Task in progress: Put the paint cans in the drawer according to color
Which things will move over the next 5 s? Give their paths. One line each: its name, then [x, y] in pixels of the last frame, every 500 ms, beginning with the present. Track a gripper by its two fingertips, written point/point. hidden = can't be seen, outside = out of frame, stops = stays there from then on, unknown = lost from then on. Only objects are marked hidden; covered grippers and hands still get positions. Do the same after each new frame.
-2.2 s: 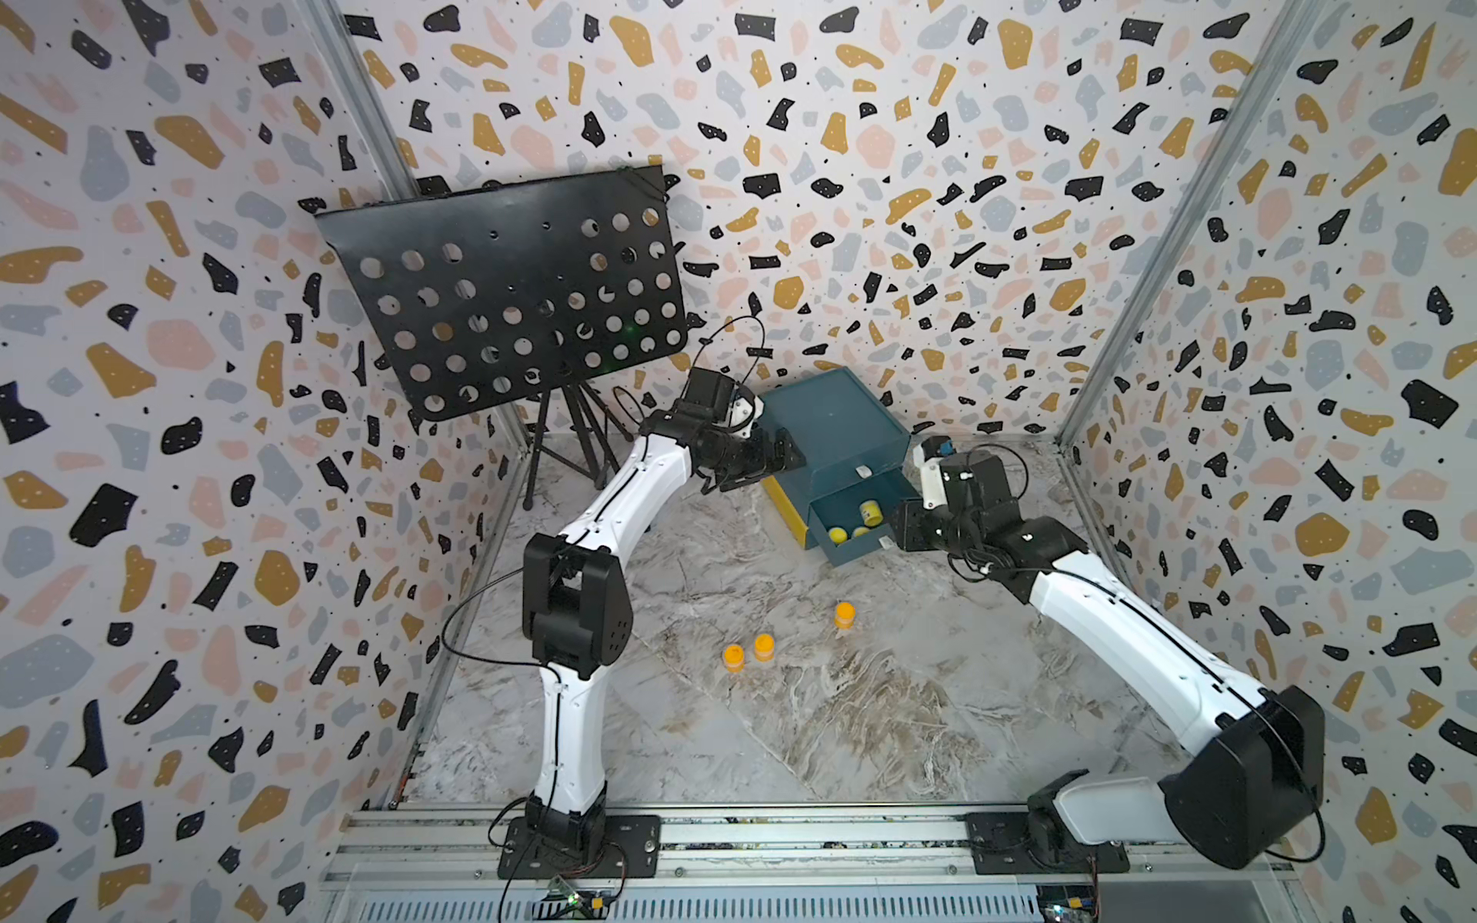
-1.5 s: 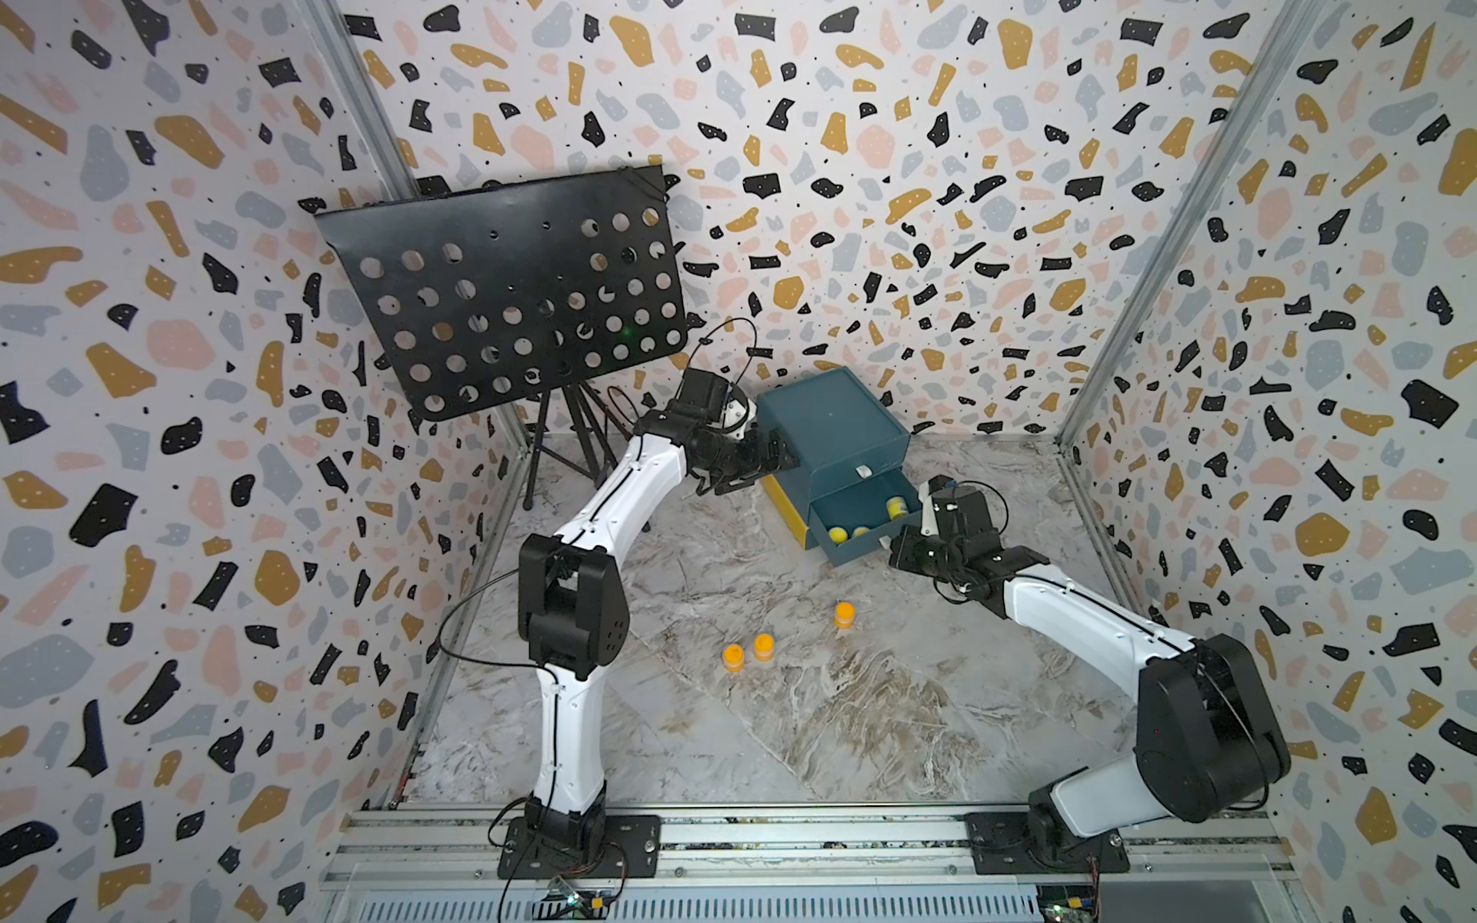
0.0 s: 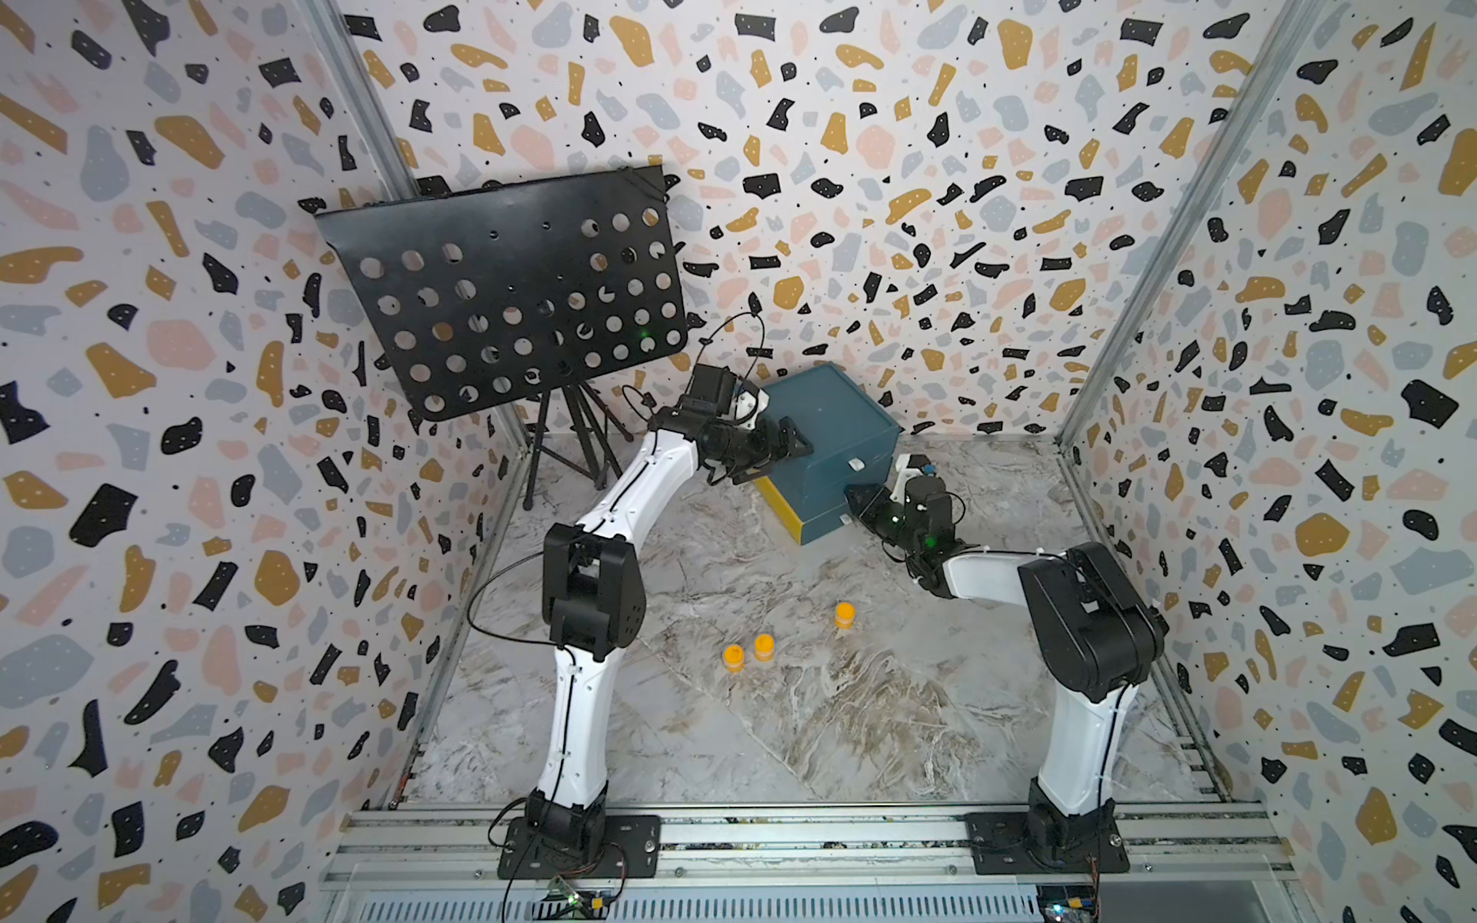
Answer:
teal drawer: [824, 501] [824, 501] [824, 501] [824, 501] [826, 503] [829, 508] [837, 524] [847, 547] stops
left gripper: [810, 450]/[792, 422] [810, 452]/[792, 424] [810, 452]/[792, 425] [810, 452]/[792, 425] [810, 453]/[792, 425] [810, 454]/[792, 426] [809, 456]/[792, 429] [808, 459]/[792, 432] [806, 459]/[790, 432] [794, 468]/[778, 443] [786, 479]/[772, 454]
right gripper: [847, 498]/[852, 489] [858, 520]/[865, 510] [848, 532]/[855, 522] [842, 530]/[849, 522] [844, 529]/[851, 522] [846, 533]/[853, 527] [850, 548]/[856, 541] [856, 570]/[861, 561] [856, 578]/[863, 566] [856, 605]/[859, 586] [841, 621]/[843, 600]

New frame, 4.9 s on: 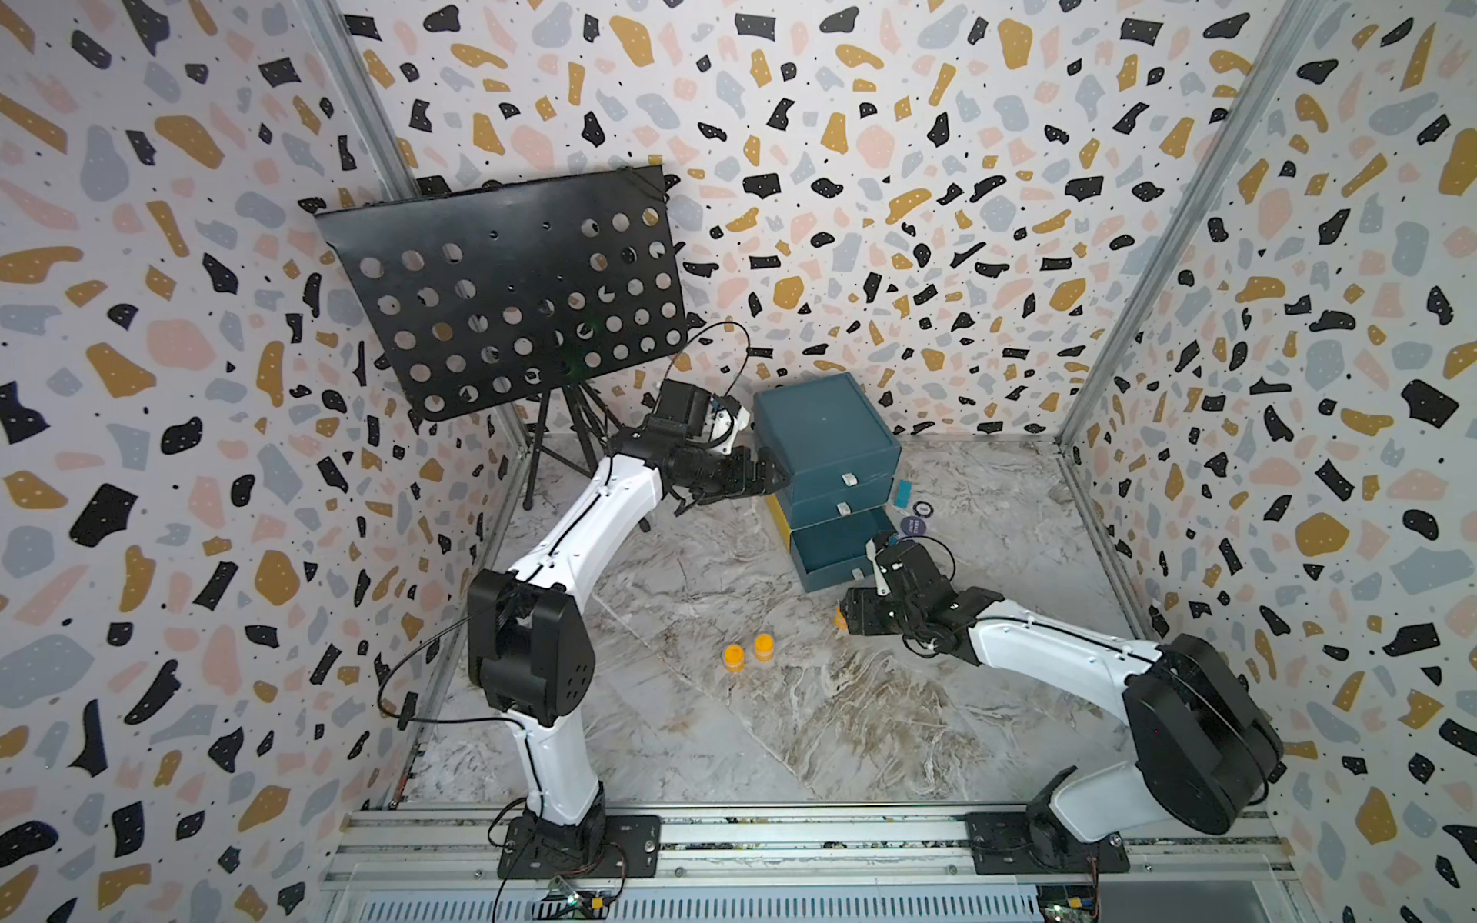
orange paint can: [845, 614] hidden hidden hidden hidden hidden hidden hidden [822, 565] stops
left gripper: [787, 480]/[773, 455] [780, 478]/[766, 452] [771, 473]/[757, 448] [764, 472]/[746, 446] [758, 470]/[737, 444] [752, 468]/[729, 441] [751, 471]/[728, 443] [743, 482]/[720, 457] stops
right gripper: [842, 621]/[845, 600] [833, 621]/[838, 600] [835, 621]/[840, 605] [833, 578]/[836, 560] [823, 551]/[825, 532] [810, 563]/[812, 544] [803, 570]/[803, 547] [768, 641]/[766, 616] [759, 653]/[750, 630] [759, 660]/[750, 639] [768, 651]/[759, 632]

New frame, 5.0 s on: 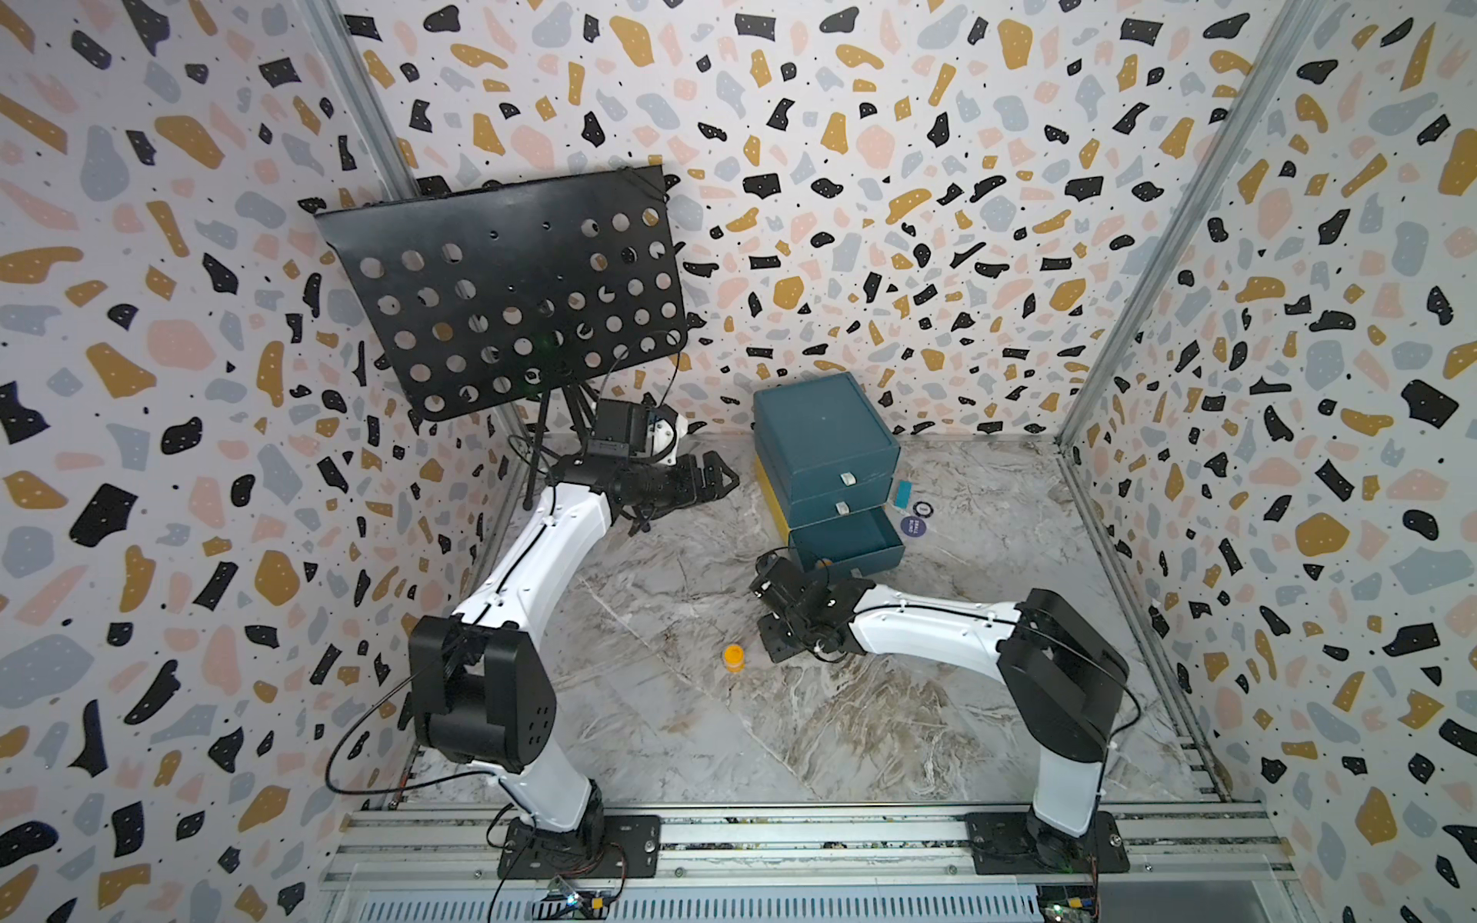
orange paint can: [732, 655] [732, 655] [732, 655] [732, 655] [732, 655] hidden hidden hidden hidden hidden [798, 549]
left gripper: [738, 480]/[715, 455] [741, 480]/[718, 453] [743, 480]/[720, 452] [742, 480]/[719, 452] [735, 478]/[712, 451] [728, 478]/[704, 450] [722, 475]/[697, 448] [723, 475]/[697, 448] [726, 475]/[701, 447] [747, 465]/[723, 436] [769, 455]/[747, 425]
right gripper: [768, 651]/[759, 632] [807, 592]/[804, 573] [824, 559]/[824, 540] [811, 569]/[808, 548] [764, 637]/[753, 611] [737, 667]/[726, 641] [733, 668]/[721, 646] [755, 646]/[745, 626] [810, 561]/[808, 542] [813, 562]/[811, 541] [829, 567]/[828, 546]

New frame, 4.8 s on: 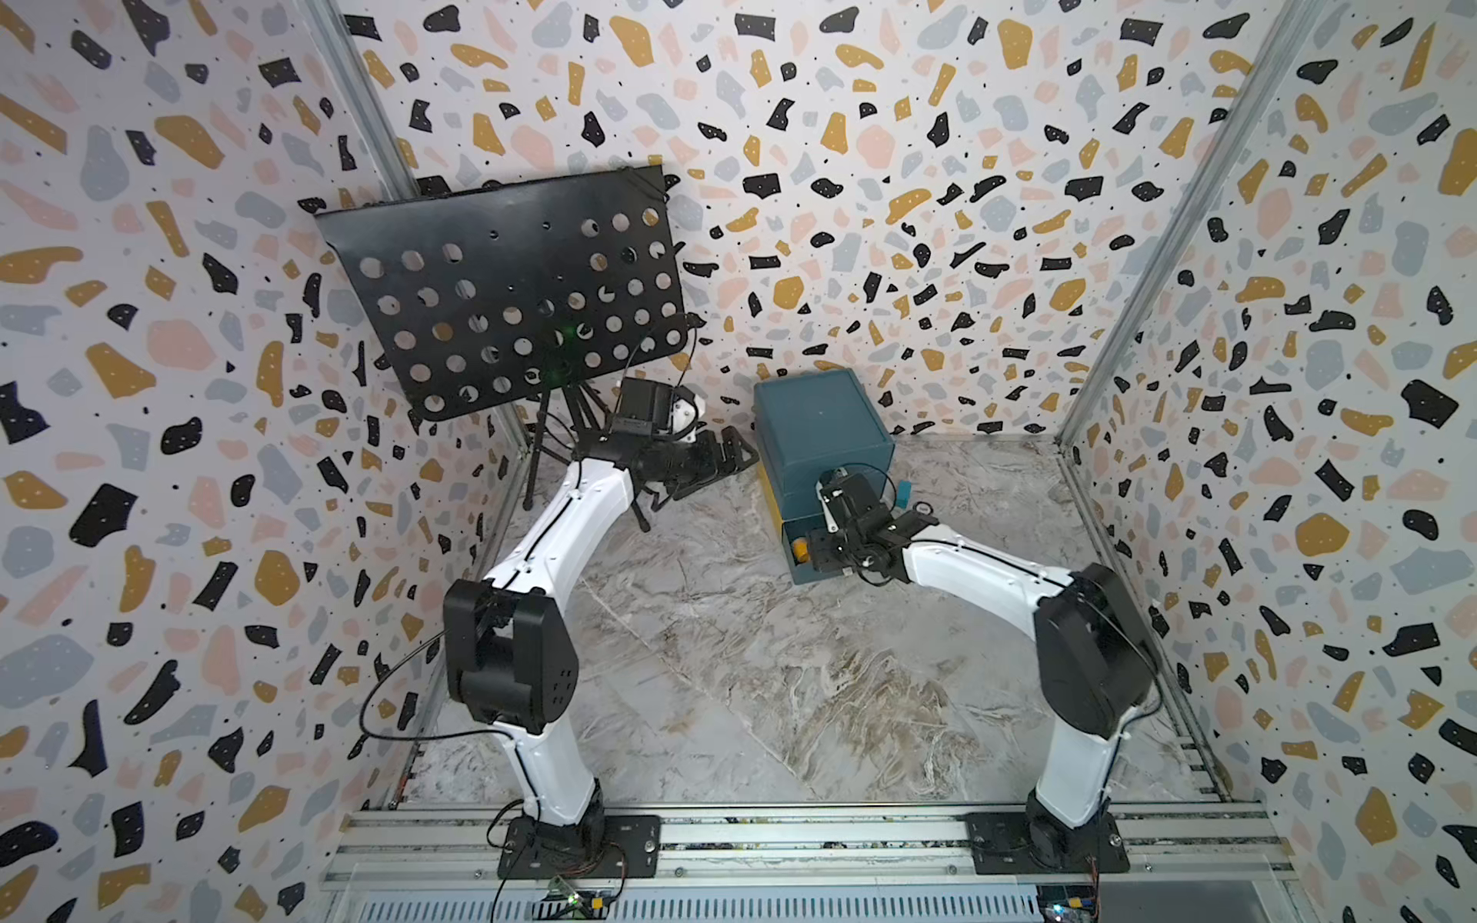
teal drawer: [838, 545] [838, 545] [838, 545] [832, 531] [825, 512] stops
left gripper: [759, 459]/[736, 429] [784, 449]/[763, 419] [803, 441]/[785, 411] [806, 441]/[787, 412] [810, 441]/[792, 413] [810, 444]/[793, 417] [784, 461]/[776, 438] [707, 564]/[708, 543] [677, 577]/[613, 569] [661, 587]/[585, 587] [658, 587]/[582, 587]
right gripper: [815, 563]/[812, 540] [851, 573]/[851, 555] [875, 580]/[877, 567] [853, 562]/[857, 551] [840, 543]/[845, 534] [844, 529]/[848, 519] [887, 521]/[890, 505] [950, 601]/[953, 579] [972, 606]/[1040, 601] [978, 594]/[1061, 596] [977, 591]/[1060, 594]

